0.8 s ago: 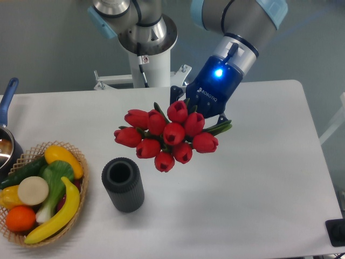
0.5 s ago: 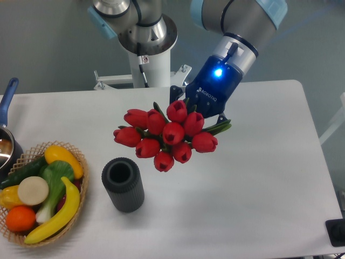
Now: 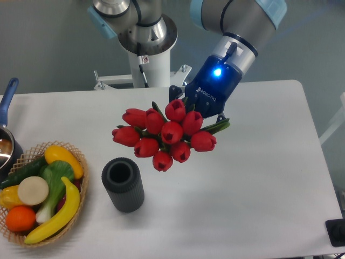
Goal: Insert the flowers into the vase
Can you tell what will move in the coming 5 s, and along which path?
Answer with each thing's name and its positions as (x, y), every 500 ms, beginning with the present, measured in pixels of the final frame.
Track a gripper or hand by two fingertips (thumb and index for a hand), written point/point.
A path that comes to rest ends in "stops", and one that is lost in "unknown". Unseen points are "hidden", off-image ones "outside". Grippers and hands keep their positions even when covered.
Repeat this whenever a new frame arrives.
red tulip bouquet: (167, 134) (163, 131) (128, 134) (93, 136) (89, 140) (86, 144) (82, 148) (87, 154) (93, 160) (98, 166) (103, 166)
gripper: (178, 148)/(168, 142) (177, 149)/(167, 142) (158, 153)/(149, 145) (111, 167)/(104, 157) (106, 166)/(99, 156) (96, 167)/(90, 157) (95, 169)/(89, 159) (97, 173)/(91, 163) (101, 177)/(96, 167) (107, 182)/(101, 173) (111, 183)/(106, 174)

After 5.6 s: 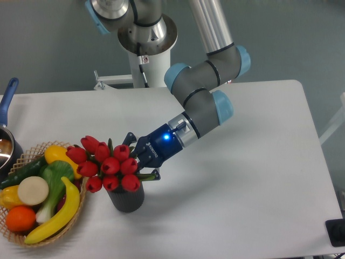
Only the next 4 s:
red tulip bouquet: (109, 166) (120, 162) (126, 157) (123, 159) (120, 163) (120, 163) (121, 162) (122, 159) (123, 156)
dark grey ribbed vase: (123, 185) (123, 185) (123, 185) (123, 185) (123, 185) (123, 185) (123, 183) (124, 180) (125, 178)
human hand: outside outside outside (123, 258)/(127, 250) (128, 258)/(130, 245) (120, 227)/(138, 227) (116, 217)/(142, 216) (114, 205)/(144, 205) (113, 195)/(146, 196)
gripper: (116, 182)/(110, 173) (118, 183)/(110, 170) (121, 184)/(110, 166) (128, 187)/(110, 158) (130, 186)/(112, 157) (149, 170)/(129, 146) (189, 141)/(165, 124) (235, 104)/(206, 93) (228, 83)/(203, 65)

